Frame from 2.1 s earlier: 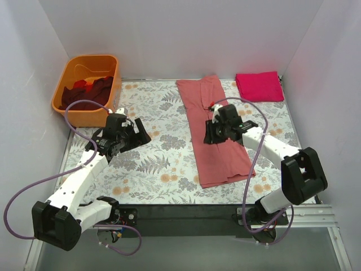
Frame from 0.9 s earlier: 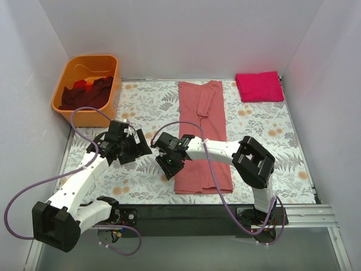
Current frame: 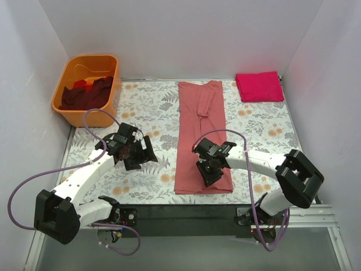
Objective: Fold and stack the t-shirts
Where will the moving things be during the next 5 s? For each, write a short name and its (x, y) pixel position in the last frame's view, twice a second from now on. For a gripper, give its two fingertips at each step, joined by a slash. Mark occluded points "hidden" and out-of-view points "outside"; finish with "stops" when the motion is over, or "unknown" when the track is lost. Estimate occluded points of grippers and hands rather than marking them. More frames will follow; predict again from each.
salmon pink t-shirt: (202, 139) (202, 139) (202, 139) (202, 139) (202, 139) (202, 139) (199, 143) (196, 143) (196, 133) (196, 129) (195, 127)
robot's left gripper: (141, 167)/(157, 160) (144, 172)/(161, 166) (149, 178)/(167, 173) (157, 182)/(174, 179) (163, 184)/(176, 182) (169, 187)/(176, 187) (172, 190)/(173, 190) (165, 201)/(167, 201) (173, 147)/(175, 146) (170, 137)/(171, 136) (169, 131)/(171, 131)
robot's right gripper: (206, 186)/(208, 185) (201, 193)/(203, 192) (224, 179)/(233, 179) (227, 188)/(231, 188) (229, 188)/(229, 188) (228, 188)/(228, 188) (226, 189)/(226, 189) (226, 198)/(226, 198) (223, 151)/(223, 151) (224, 140)/(224, 140) (222, 136)/(222, 136)

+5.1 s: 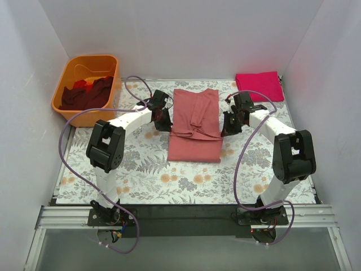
salmon pink t-shirt: (195, 126) (195, 125) (195, 124) (195, 124) (193, 128) (189, 135) (187, 139) stops
robot's left gripper: (169, 131)/(171, 130) (170, 124)/(172, 124) (166, 128)/(172, 126) (175, 127)/(180, 126) (177, 152)/(180, 152) (170, 165)/(173, 165) (170, 160)/(173, 159) (163, 174)/(165, 172) (163, 171)/(166, 169) (153, 173)/(160, 170) (146, 167)/(157, 162)
robot's right gripper: (222, 135)/(222, 135) (221, 130)/(221, 130) (220, 131)/(221, 131) (208, 128)/(209, 127) (201, 138)/(201, 138) (199, 122)/(199, 122) (200, 161)/(201, 161) (209, 170)/(210, 171) (204, 167)/(206, 167) (208, 164)/(212, 165) (211, 174)/(220, 173)

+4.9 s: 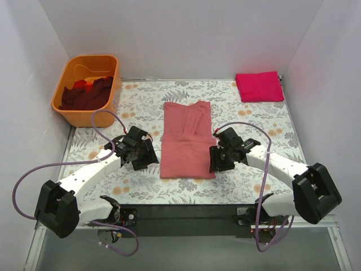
salmon pink t-shirt: (188, 141) (188, 141) (188, 141) (187, 145) (185, 152) (183, 160) (182, 160) (182, 154) (182, 152) (181, 149) (180, 147)
robot's left gripper: (147, 167)/(158, 162) (146, 169)/(158, 164) (150, 174)/(162, 170) (155, 175)/(167, 173) (158, 178)/(165, 177) (159, 185)/(161, 185) (156, 201)/(158, 201) (158, 168)/(160, 168) (154, 156)/(156, 155) (153, 144)/(154, 143) (152, 142)/(154, 141)
robot's right gripper: (210, 171)/(218, 170) (209, 176)/(216, 175) (212, 177)/(212, 177) (212, 177)/(212, 177) (212, 177)/(212, 177) (210, 185)/(210, 185) (213, 199)/(213, 199) (213, 167)/(213, 167) (207, 148)/(207, 148) (202, 132)/(202, 132) (199, 132)/(199, 132)

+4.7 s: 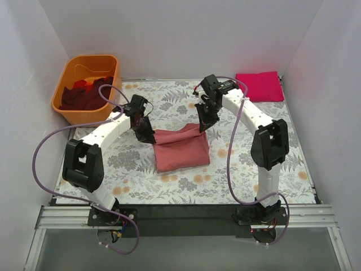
salmon pink t-shirt: (181, 148) (180, 146) (180, 145) (180, 145) (180, 145) (180, 145) (180, 145) (180, 144) (180, 142) stops
robot's left gripper: (153, 143)/(155, 142) (153, 140)/(154, 139) (145, 139)/(158, 132) (156, 144)/(160, 142) (145, 138)/(158, 132) (150, 135)/(160, 132) (157, 135)/(158, 135) (159, 128)/(161, 128) (157, 129)/(159, 129) (151, 128)/(159, 126) (156, 117)/(163, 114)
robot's right gripper: (201, 132)/(201, 132) (199, 130)/(199, 130) (198, 125)/(202, 125) (188, 128)/(190, 127) (198, 122)/(202, 121) (195, 123)/(199, 121) (195, 124)/(195, 124) (198, 121)/(198, 121) (200, 124)/(200, 124) (199, 118)/(200, 117) (198, 112)/(200, 111)

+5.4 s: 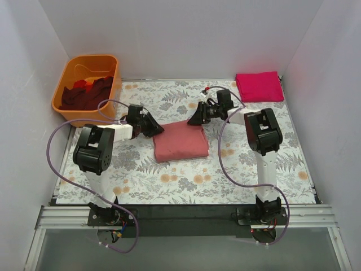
robot's left gripper: (161, 132)/(163, 129) (156, 127)/(161, 122) (156, 126)/(161, 122) (153, 154)/(156, 150) (165, 146)/(168, 144) (157, 158)/(159, 156) (156, 158)/(158, 157) (152, 132)/(154, 131) (153, 129)/(155, 127) (145, 120)/(155, 113) (184, 140)/(197, 144)
robot's right gripper: (188, 122)/(190, 123) (196, 116)/(198, 117) (185, 128)/(186, 129) (194, 137)/(196, 139) (175, 142)/(176, 143) (177, 152)/(177, 153) (193, 149)/(193, 150) (189, 126)/(190, 127) (192, 119)/(193, 120) (208, 118)/(211, 121) (227, 132)/(241, 135)

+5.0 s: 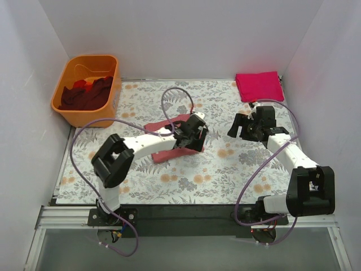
salmon pink t-shirt: (174, 138) (174, 138) (172, 138) (171, 140) (171, 141) (170, 141) (188, 127) (212, 105) (227, 95) (237, 90) (246, 84)
robot's left gripper: (186, 142)/(199, 146) (198, 146)/(206, 151) (198, 148)/(199, 149) (190, 154)/(192, 155) (191, 155)/(193, 155) (189, 152)/(200, 156) (157, 133)/(175, 132) (136, 151)/(156, 148) (133, 155)/(152, 150) stops
robot's right gripper: (228, 133)/(242, 136) (229, 142)/(244, 145) (222, 144)/(234, 147) (203, 144)/(211, 149) (185, 145)/(191, 148) (187, 148)/(187, 148) (204, 129)/(204, 129) (233, 101)/(233, 101) (245, 93)/(245, 93) (255, 87)/(255, 87) (262, 83)/(262, 83)

